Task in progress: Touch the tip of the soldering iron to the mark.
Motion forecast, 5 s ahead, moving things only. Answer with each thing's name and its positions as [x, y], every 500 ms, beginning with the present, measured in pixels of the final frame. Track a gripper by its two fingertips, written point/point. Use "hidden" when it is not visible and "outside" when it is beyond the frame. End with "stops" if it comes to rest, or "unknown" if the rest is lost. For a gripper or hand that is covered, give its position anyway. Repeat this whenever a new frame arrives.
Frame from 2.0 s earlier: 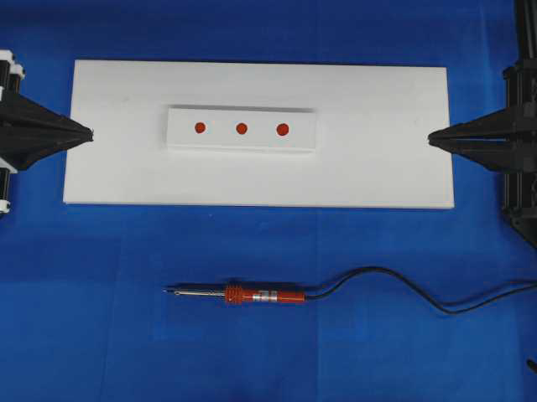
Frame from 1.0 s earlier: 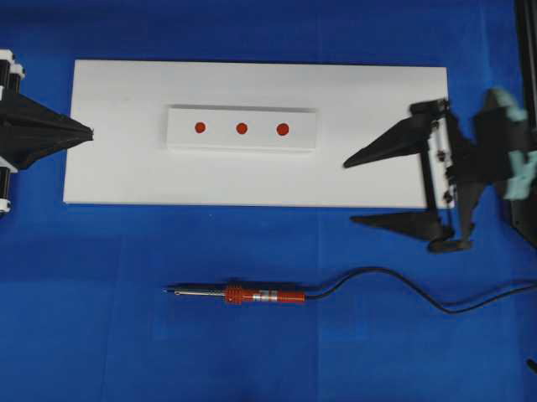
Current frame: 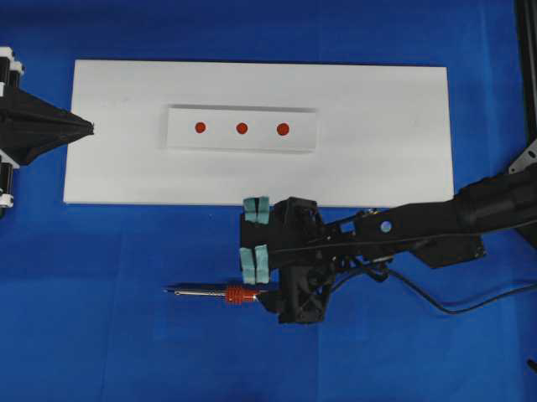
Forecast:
red-handled soldering iron: [238, 294] [239, 294] [240, 294] [240, 285] [249, 271] [259, 211] [268, 138] [281, 96] [301, 100] [301, 100] [297, 104]
robot's right gripper: [256, 303]/[261, 249] [248, 318]/[256, 269] [251, 303]/[252, 297] [257, 297]/[258, 290] [270, 277]/[271, 269] [272, 210]/[272, 201] [278, 123]/[279, 115] [289, 102]/[290, 94] [323, 106]/[323, 99] [321, 106]/[322, 98] [317, 108]/[317, 100]

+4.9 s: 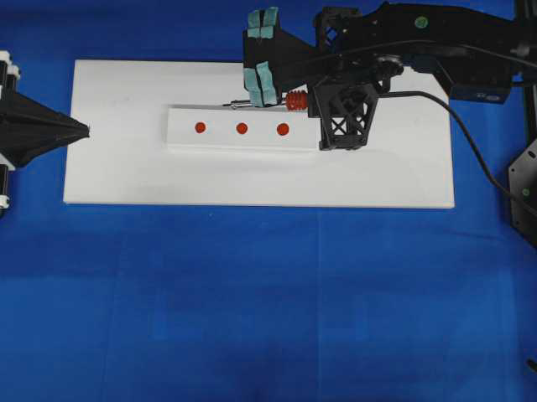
red-handled soldering iron: [300, 100] [283, 117] [273, 119] [269, 119] [269, 120] [269, 120] [269, 120] [271, 104] [274, 84] [295, 83] [321, 86]
robot's right gripper: [319, 106]/[320, 98] [298, 121]/[299, 114] [287, 123]/[287, 116] [281, 123]/[282, 116] [283, 124]/[283, 117] [283, 124]/[283, 117] [283, 124]/[283, 117] [280, 118]/[281, 111] [293, 88]/[293, 80] [294, 80]/[295, 72] [326, 89]/[327, 81]

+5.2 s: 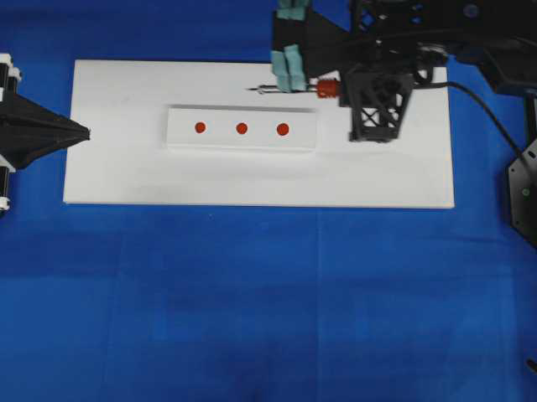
red-handled soldering iron: [331, 88] [345, 92] [337, 99] [322, 113] [312, 126] [312, 126] [312, 126] [312, 126] [312, 126] [314, 111] [319, 76]
robot's right gripper: [346, 94]/[347, 85] [359, 96]/[361, 88] [352, 103]/[354, 96] [331, 121]/[332, 113] [323, 132]/[324, 125] [324, 132]/[325, 125] [323, 133]/[324, 126] [323, 132]/[324, 126] [323, 132]/[324, 125] [326, 117]/[327, 110] [335, 80]/[337, 72]

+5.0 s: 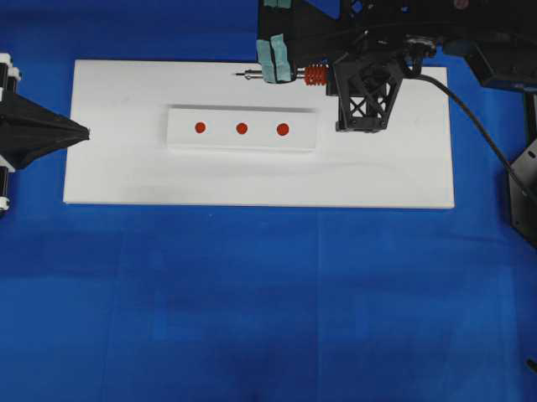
red-handled soldering iron: [319, 75] [333, 81] [363, 90] [370, 99] [360, 115] [356, 124] [353, 125] [352, 126] [352, 126] [352, 125] [358, 116]
robot's right gripper: [336, 80]/[337, 72] [340, 83]/[341, 75] [387, 96]/[388, 88] [386, 100]/[387, 92] [372, 120]/[373, 113] [368, 130]/[369, 123] [365, 131]/[366, 124] [365, 131]/[366, 124] [364, 131]/[365, 124] [364, 131]/[365, 124] [370, 122]/[371, 114]

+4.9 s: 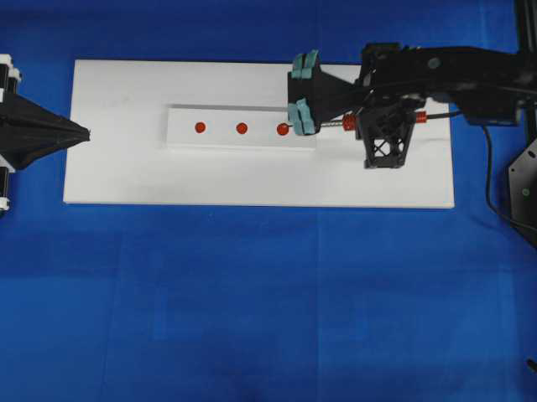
red-handled soldering iron: [355, 122] [370, 87] [372, 89] [366, 166] [369, 257] [310, 254] [256, 252] [227, 257] [231, 264] [228, 277] [227, 282]
robot's right gripper: [368, 127]/[368, 120] [384, 91]/[385, 83] [385, 94]/[386, 86] [378, 173]/[380, 165] [386, 263]/[388, 255] [344, 271]/[345, 262] [261, 254]/[262, 246] [236, 262]/[237, 254] [239, 272]/[239, 264] [237, 289]/[238, 282] [239, 289]/[240, 282]

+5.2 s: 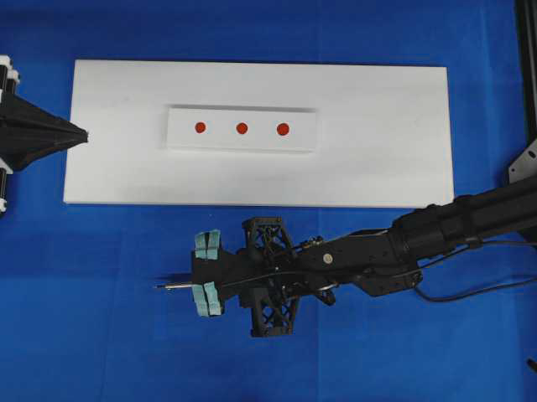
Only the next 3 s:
robot's right gripper: [241, 288]/[241, 281] [240, 312]/[243, 259] [252, 299]/[256, 243] [262, 283]/[267, 223] [252, 167]/[264, 112] [262, 139]/[277, 83] [348, 123]/[363, 62]

